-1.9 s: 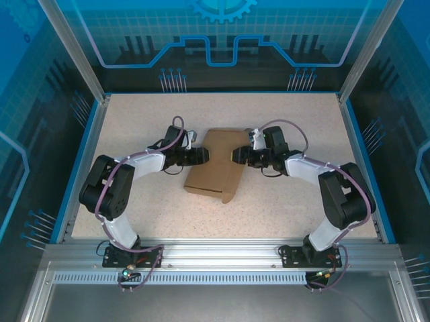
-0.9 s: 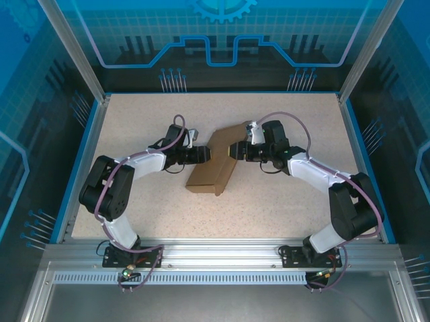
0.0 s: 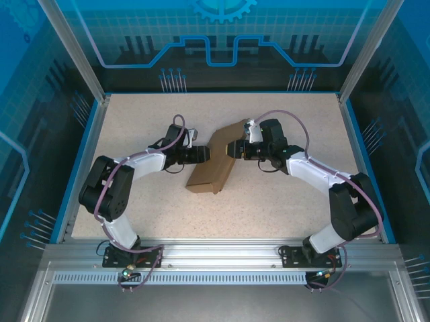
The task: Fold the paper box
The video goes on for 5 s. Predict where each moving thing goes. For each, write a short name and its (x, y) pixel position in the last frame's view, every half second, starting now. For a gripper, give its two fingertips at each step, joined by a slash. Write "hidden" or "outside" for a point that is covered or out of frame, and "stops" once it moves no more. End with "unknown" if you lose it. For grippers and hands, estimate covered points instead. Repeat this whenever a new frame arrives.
brown cardboard box: (218, 158) (220, 161) (222, 163) (221, 163) (221, 163) (221, 163) (221, 163) (222, 162) (226, 160) (226, 150) (224, 141)
robot's left gripper: (197, 157)/(209, 156) (202, 162)/(213, 161) (201, 161)/(213, 160) (188, 158)/(203, 160) (200, 181)/(217, 189) (203, 180)/(224, 188) (207, 178)/(227, 187) (212, 178)/(225, 184) (211, 176)/(219, 181) (204, 164)/(211, 170) (196, 140)/(200, 148)
robot's right gripper: (226, 150)/(235, 150) (218, 147)/(226, 146) (214, 150)/(223, 148) (215, 149)/(223, 148) (215, 149)/(223, 148) (215, 149)/(223, 148) (215, 149)/(223, 148) (215, 148)/(224, 147) (219, 137)/(233, 135) (252, 113)/(267, 109) (257, 112)/(270, 100)

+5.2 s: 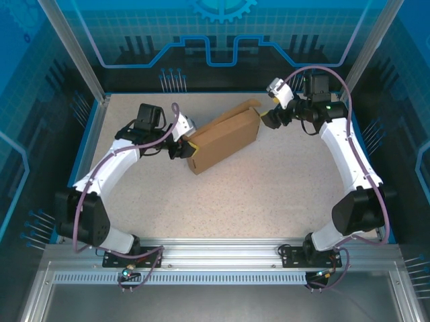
brown cardboard box: (223, 138) (221, 150) (221, 150) (221, 150) (222, 149) (224, 151) (224, 152) (224, 152) (221, 154) stops
robot's left gripper: (195, 141)/(198, 148) (192, 150)/(194, 158) (192, 151)/(194, 158) (192, 150)/(194, 158) (193, 149)/(195, 157) (196, 151)/(198, 159) (196, 151)/(199, 158) (196, 150)/(199, 159) (195, 139)/(201, 152) (180, 133)/(193, 142) (169, 157)/(181, 158)
robot's right gripper: (262, 116)/(273, 101) (258, 122)/(264, 110) (254, 120)/(256, 116) (253, 123)/(254, 121) (253, 122)/(253, 121) (255, 125)/(256, 125) (256, 127)/(257, 127) (257, 128)/(258, 128) (255, 130)/(256, 130) stops

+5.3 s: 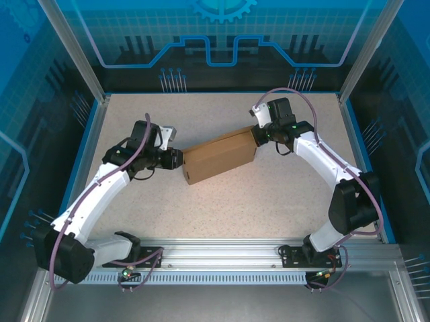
robot's left gripper: (174, 157)/(182, 158) (177, 156)/(178, 156) (181, 155)/(181, 155) (182, 153)/(182, 153) (182, 153)/(182, 153) (181, 157)/(183, 156) (174, 156)/(187, 154) (173, 147)/(184, 141) (177, 150)/(185, 146) stops

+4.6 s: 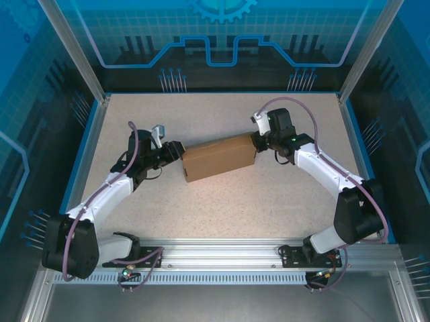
robot's left gripper: (180, 150)/(184, 148) (178, 151)/(184, 148) (179, 151)/(185, 149) (180, 152)/(186, 149) (179, 154)/(186, 151) (177, 157)/(188, 153) (181, 161)/(187, 159) (182, 160)/(187, 158) stops
robot's right gripper: (253, 137)/(256, 136) (253, 138)/(260, 135) (247, 142)/(257, 137) (252, 125)/(262, 122) (254, 136)/(262, 136) (254, 138)/(262, 137) (254, 139)/(261, 138) (255, 140)/(262, 139) (254, 142)/(263, 142) (253, 145)/(259, 145) (252, 143)/(259, 143)

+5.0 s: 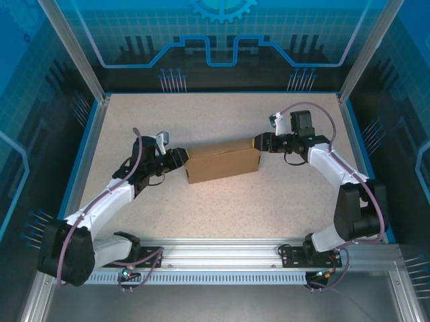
brown cardboard box: (222, 160) (223, 150) (223, 140) (223, 137) (224, 147) (224, 154) stops
robot's left gripper: (183, 157)/(188, 155) (183, 132)/(189, 129) (185, 123)/(192, 120) (187, 136)/(194, 134) (188, 161)/(195, 159) (188, 171)/(196, 168) (175, 163)/(190, 160) (145, 148)/(168, 146) (134, 156)/(159, 151) (136, 157)/(160, 155) (141, 151)/(165, 151)
robot's right gripper: (252, 143)/(259, 143) (251, 121)/(259, 121) (251, 118)/(258, 119) (253, 132)/(261, 132) (253, 155)/(261, 155) (252, 166)/(261, 166) (263, 155)/(276, 154) (283, 141)/(306, 138) (292, 142)/(319, 142) (290, 155)/(314, 155) (285, 155)/(308, 154)

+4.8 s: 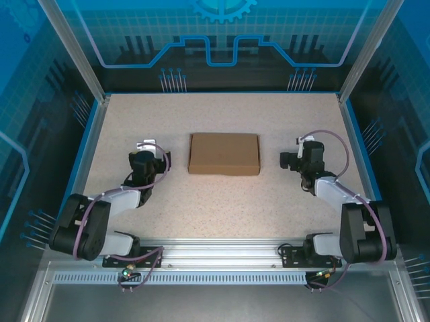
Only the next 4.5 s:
robot's right gripper: (286, 155)/(310, 155) (283, 151)/(306, 149) (276, 153)/(298, 149) stops

